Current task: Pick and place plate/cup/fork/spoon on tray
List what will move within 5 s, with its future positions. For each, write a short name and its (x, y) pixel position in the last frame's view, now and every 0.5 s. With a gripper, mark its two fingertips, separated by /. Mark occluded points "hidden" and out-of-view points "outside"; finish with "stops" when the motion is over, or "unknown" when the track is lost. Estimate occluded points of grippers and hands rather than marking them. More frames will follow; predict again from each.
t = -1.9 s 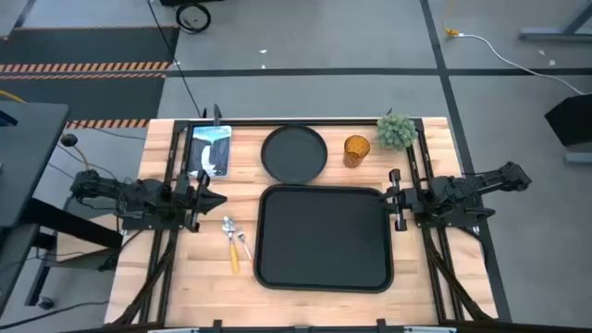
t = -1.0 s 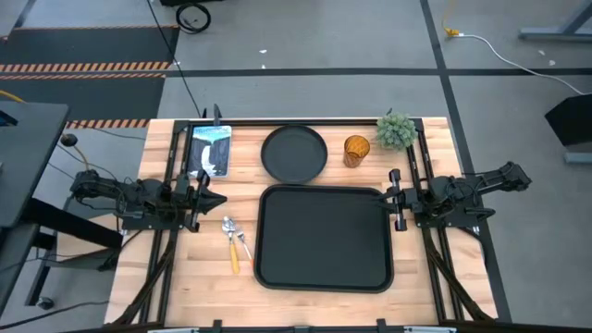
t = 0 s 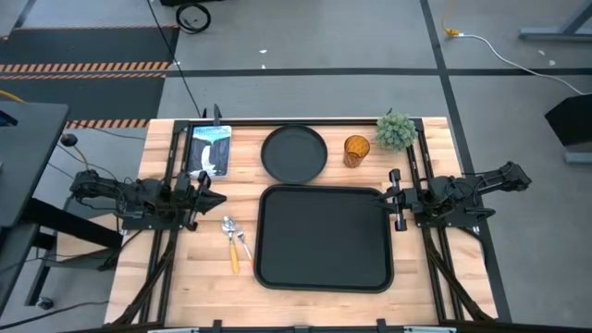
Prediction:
left gripper: (227, 197)/(227, 199) (232, 174)/(232, 176) (251, 169)/(251, 171) (280, 156)/(280, 158) (310, 146)/(310, 148) (322, 147)/(323, 158) (336, 145)/(339, 166) (347, 142)/(350, 166) (354, 141)/(353, 165) stops

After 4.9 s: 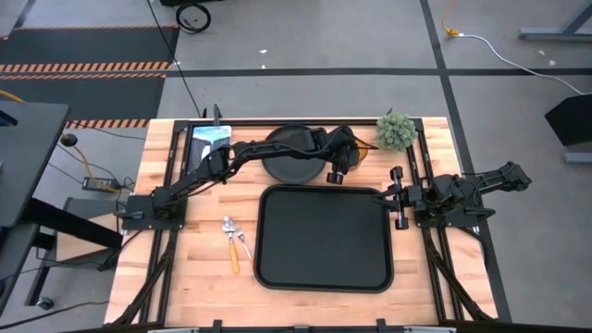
amber cup: (354, 153) (352, 153) (351, 156) (357, 189) (359, 201) (359, 203) (360, 203) (360, 203) (360, 203) (363, 202) (368, 201)
left gripper: (354, 144)/(350, 166) (353, 145)/(350, 164) (352, 147)/(348, 166) (357, 178)/(352, 198) (361, 192)/(356, 212) (362, 193)/(357, 215) (363, 193)/(357, 217) (355, 193)/(350, 213) (345, 192)/(342, 207) (353, 203)/(352, 207) (354, 201)/(353, 205)

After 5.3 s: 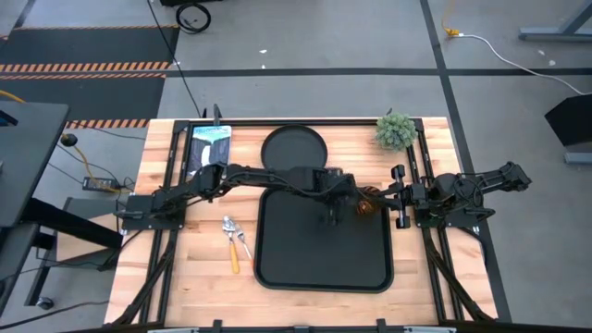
round black plate: (294, 154) (294, 154) (294, 154) (294, 154) (294, 155) (291, 157) (289, 160) (291, 159) (296, 157) (305, 195) (312, 229)
left gripper: (350, 200)/(349, 203) (334, 175)/(334, 178) (315, 181)/(315, 185) (288, 161)/(285, 166) (273, 148)/(263, 154) (271, 150)/(263, 151) (269, 151)/(262, 148) (270, 148)/(265, 144) (272, 141)/(269, 139) (282, 173)/(279, 171) (290, 204)/(288, 202)

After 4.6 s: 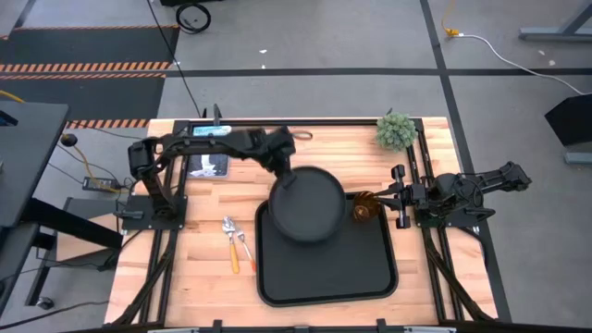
round black plate: (307, 204) (313, 235) (324, 251) (332, 252) (335, 253) (336, 254) (340, 256) (346, 257) (345, 256) (342, 252) (342, 252)
left gripper: (284, 181)/(281, 179) (292, 210)/(289, 208) (303, 224)/(300, 223) (310, 226)/(307, 224) (313, 227)/(306, 226) (302, 231)/(296, 231) (300, 240)/(297, 240) (305, 241)/(303, 243) (294, 212)/(292, 213) (290, 204)/(287, 205) (284, 220)/(281, 222)

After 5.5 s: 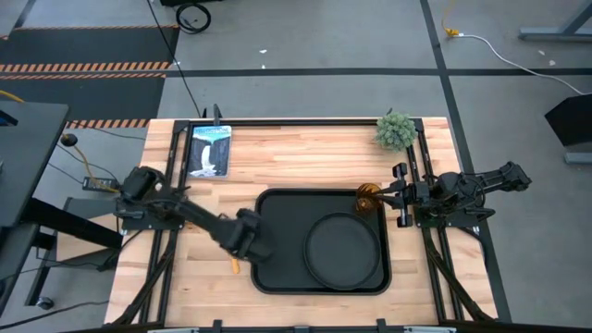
orange-handled fork: hidden hidden hidden hidden hidden hidden hidden (240, 249) (238, 247) hidden (290, 249)
left gripper: (260, 251)/(253, 254) (257, 252)/(248, 256) (254, 253)/(243, 257) (253, 253)/(241, 258) (253, 253)/(242, 257) (252, 253)/(243, 257) (249, 253)/(244, 256) (244, 253)/(240, 254) (240, 251)/(236, 252) (253, 250)/(249, 251) (279, 252)/(275, 253)

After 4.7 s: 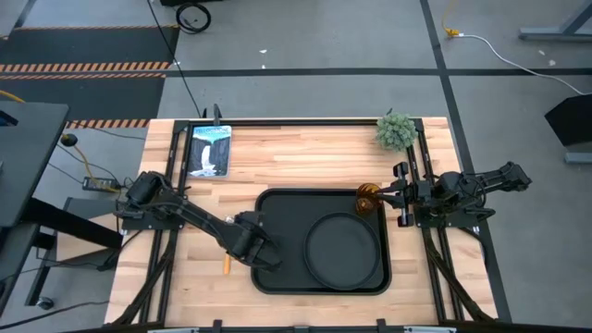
yellow-handled spoon: (228, 245) (228, 245) (228, 245) (228, 245) (228, 245) (228, 245) (228, 245) (228, 245) (235, 244) (250, 242) (265, 240)
left gripper: (262, 251)/(258, 252) (290, 253)/(287, 253) (292, 253)/(288, 254) (291, 252)/(283, 254) (280, 251)/(271, 254) (248, 259)/(238, 264) (235, 258)/(223, 263) (234, 254)/(223, 257) (239, 251)/(230, 253) (253, 249)/(247, 251) (267, 247)/(264, 248)

